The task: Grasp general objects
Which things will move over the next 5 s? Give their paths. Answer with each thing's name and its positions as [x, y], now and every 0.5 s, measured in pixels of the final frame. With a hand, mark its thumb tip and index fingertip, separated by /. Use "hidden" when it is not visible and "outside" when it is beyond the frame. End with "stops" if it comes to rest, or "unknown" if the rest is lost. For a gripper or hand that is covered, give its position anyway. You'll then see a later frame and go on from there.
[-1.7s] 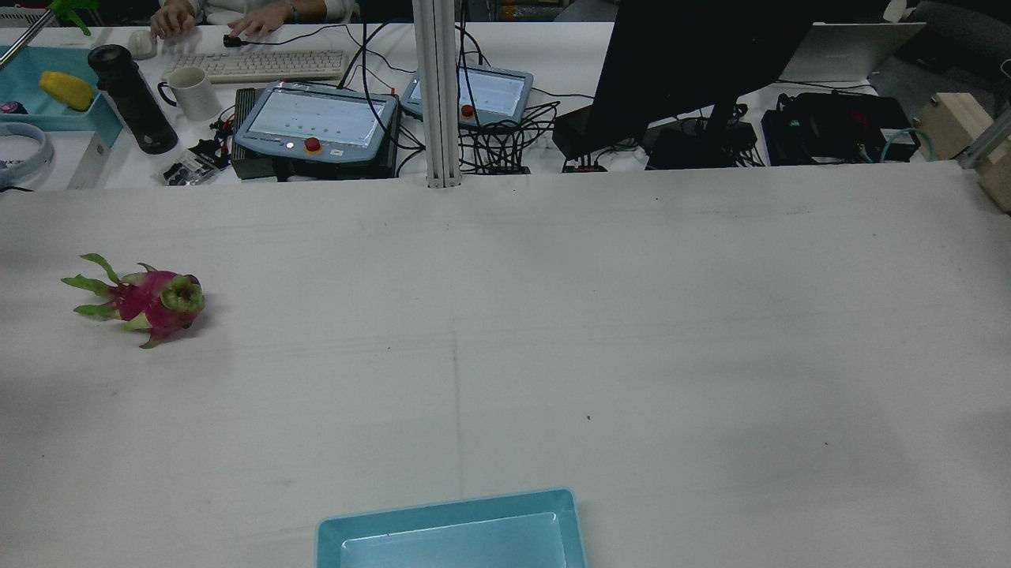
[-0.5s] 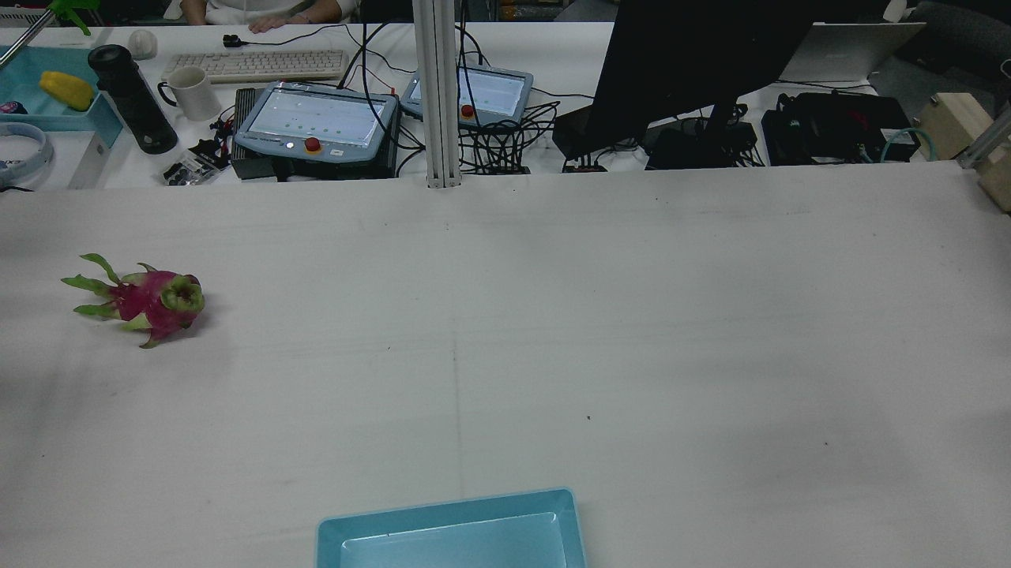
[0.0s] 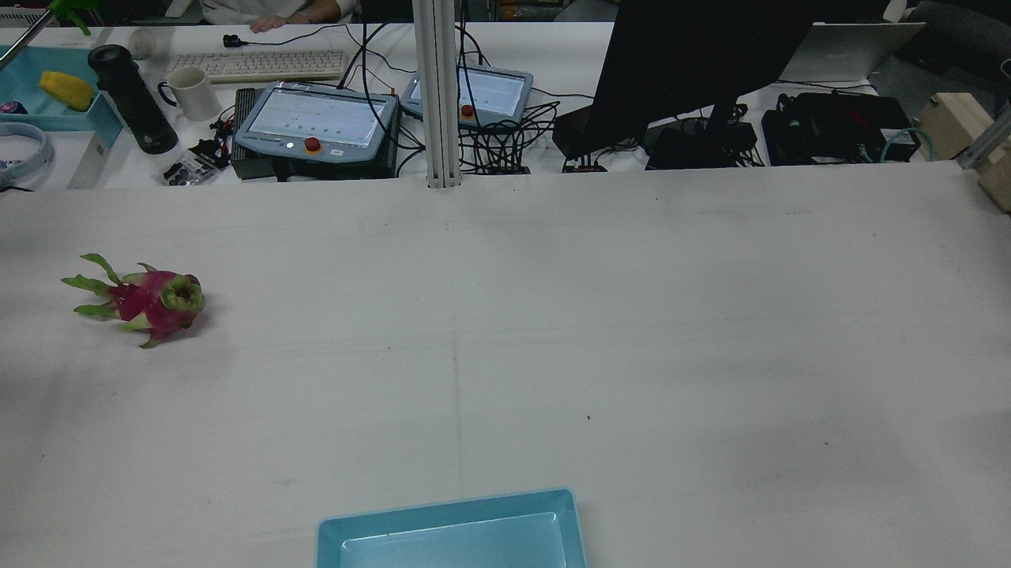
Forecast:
light blue headset: [14, 153] [29, 156] [36, 156] stops
human hand on the left: outside [84, 142]/[63, 145] [60, 67]/[40, 73] [88, 20]/[67, 28] [155, 22]/[129, 31] [153, 24]/[123, 32] outside [210, 20]/[203, 25] stops
human hand on the right: [248, 22]/[251, 32] [251, 22]/[253, 32] [250, 22]/[252, 32] [249, 23]/[251, 32] [248, 24]/[251, 32] [248, 24]/[251, 32] [258, 22]/[259, 29] [294, 17]/[288, 22] stops

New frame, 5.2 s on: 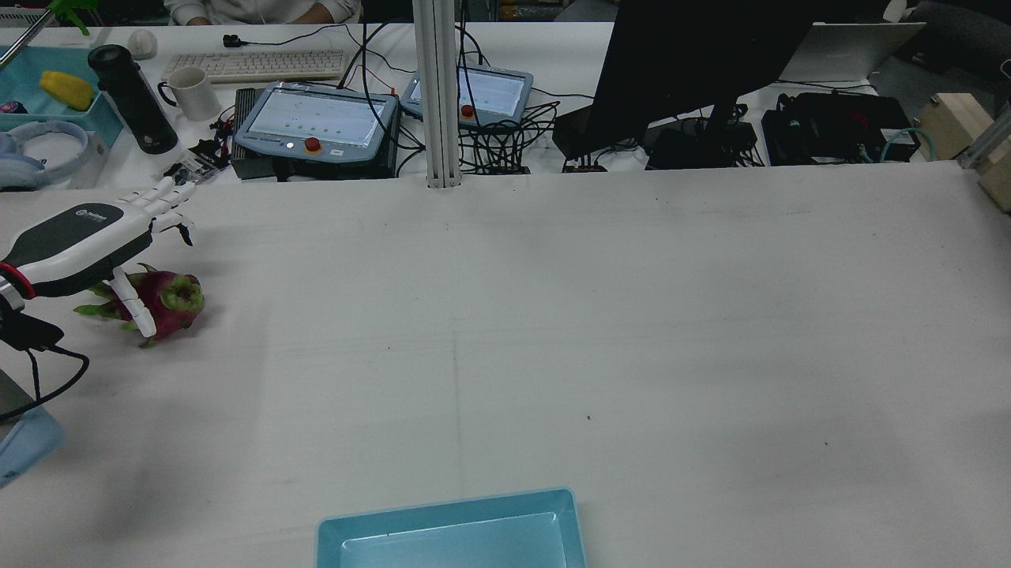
pink dragon fruit: [150, 301] [150, 302] [153, 303] [154, 304] [153, 303] [155, 286] [151, 288] [149, 286] [147, 289] [144, 289] [138, 284]
white five-fingered robot hand: [150, 334]/[194, 186] [160, 331]/[201, 184] [162, 340]/[201, 199] [163, 346]/[198, 212] [163, 346]/[192, 225] [151, 316]/[201, 219] [138, 343]/[195, 225] [146, 344]/[185, 232] [153, 340]/[180, 250] [155, 338]/[175, 256] [157, 320]/[167, 252]

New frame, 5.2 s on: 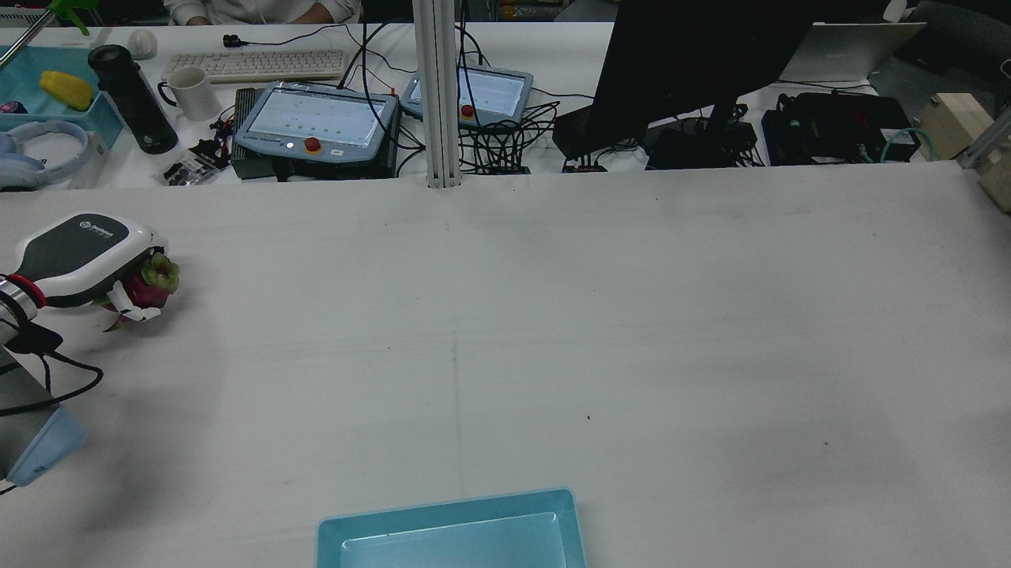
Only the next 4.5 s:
pink dragon fruit: [136, 282] [134, 252] [132, 223] [130, 193] [312, 356] [475, 512] [544, 564] stops
black power plug: [232, 41] [232, 41] [232, 41] [232, 41] [245, 40] [259, 40] stops
white five-fingered robot hand: [158, 312]/[164, 251] [156, 282]/[171, 222] [154, 253]/[178, 193] [152, 223]/[185, 164] [325, 399]/[362, 315] [473, 546]/[525, 464] [517, 566]/[595, 528] [522, 566]/[599, 534] [529, 566]/[607, 551] [532, 566]/[616, 559]
human hand on the right: [297, 17]/[289, 22] [297, 17]/[289, 22] [297, 17]/[289, 22] [297, 17]/[289, 22] [256, 22]/[260, 31] [253, 29]/[270, 41] [246, 32]/[267, 45] stops

